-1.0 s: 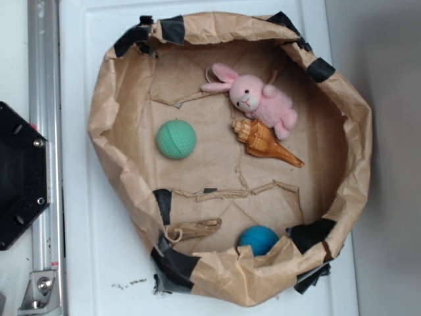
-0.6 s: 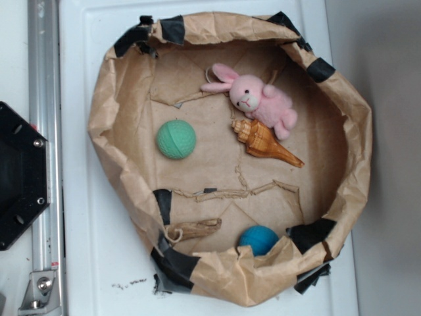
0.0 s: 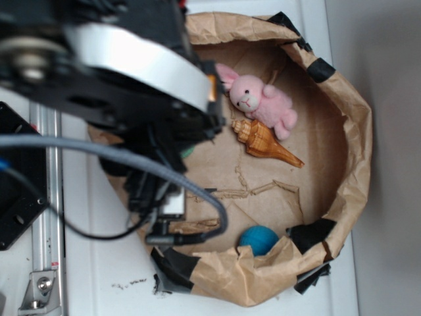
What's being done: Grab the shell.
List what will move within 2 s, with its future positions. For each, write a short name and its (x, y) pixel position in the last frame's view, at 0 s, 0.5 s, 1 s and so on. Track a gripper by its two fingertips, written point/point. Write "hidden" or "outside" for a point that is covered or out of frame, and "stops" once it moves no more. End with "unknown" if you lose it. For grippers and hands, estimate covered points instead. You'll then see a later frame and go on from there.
orange-brown spiral shell: (263, 141) (263, 141) (263, 141) (259, 134) (240, 124)
pink plush bunny: (259, 100) (262, 99) (282, 92) hidden (303, 88)
black robot gripper: (128, 122)/(191, 130) (199, 123)/(248, 135) (232, 113)/(280, 126) (258, 115)/(305, 127) (247, 117)/(299, 125)

